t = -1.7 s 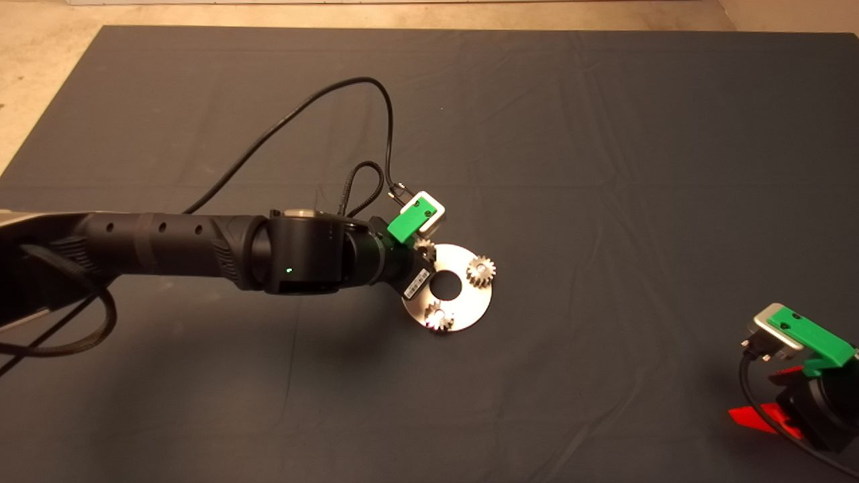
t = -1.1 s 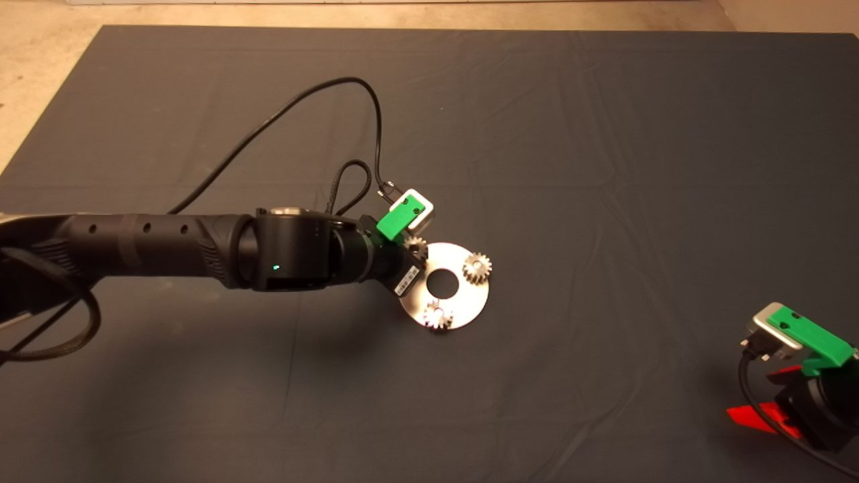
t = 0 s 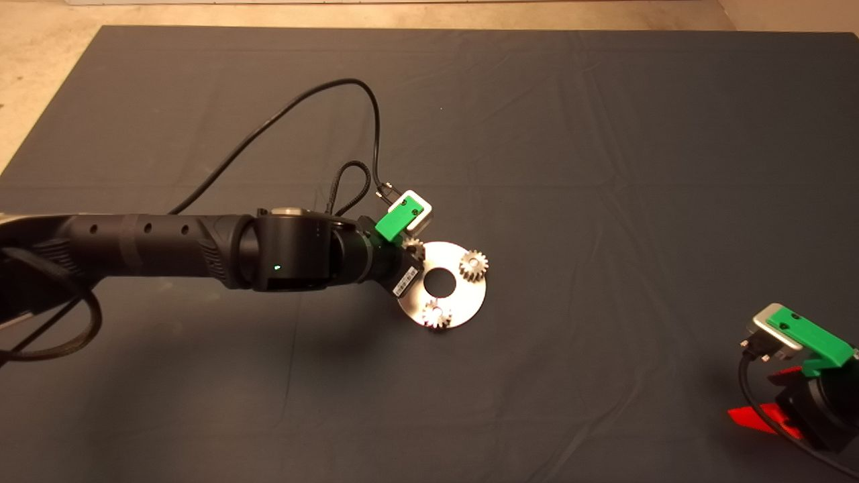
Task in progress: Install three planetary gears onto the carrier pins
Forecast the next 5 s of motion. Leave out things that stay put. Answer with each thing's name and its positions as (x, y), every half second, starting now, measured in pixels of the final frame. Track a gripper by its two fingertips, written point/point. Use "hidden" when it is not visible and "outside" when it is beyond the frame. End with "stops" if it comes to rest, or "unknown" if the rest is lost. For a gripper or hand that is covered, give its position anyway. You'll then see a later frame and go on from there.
robot's left gripper: (403, 252)/(413, 260) (402, 252)/(413, 261) (400, 250)/(413, 262) (394, 248)/(412, 263) (386, 245)/(410, 265) (374, 277)/(401, 299) (340, 292)/(370, 313) (317, 338)/(350, 362) (317, 349)/(356, 374) (318, 361)/(360, 386) (322, 370)/(367, 393)
robot's right gripper: (735, 411)/(770, 381) (736, 411)/(770, 381) (735, 411)/(770, 381) (735, 411)/(770, 381) (735, 411)/(770, 381) (723, 412)/(756, 381) (677, 404)/(703, 370) (623, 397)/(646, 362) (626, 384)/(654, 353) (580, 375)/(610, 343) (585, 399)/(618, 370)

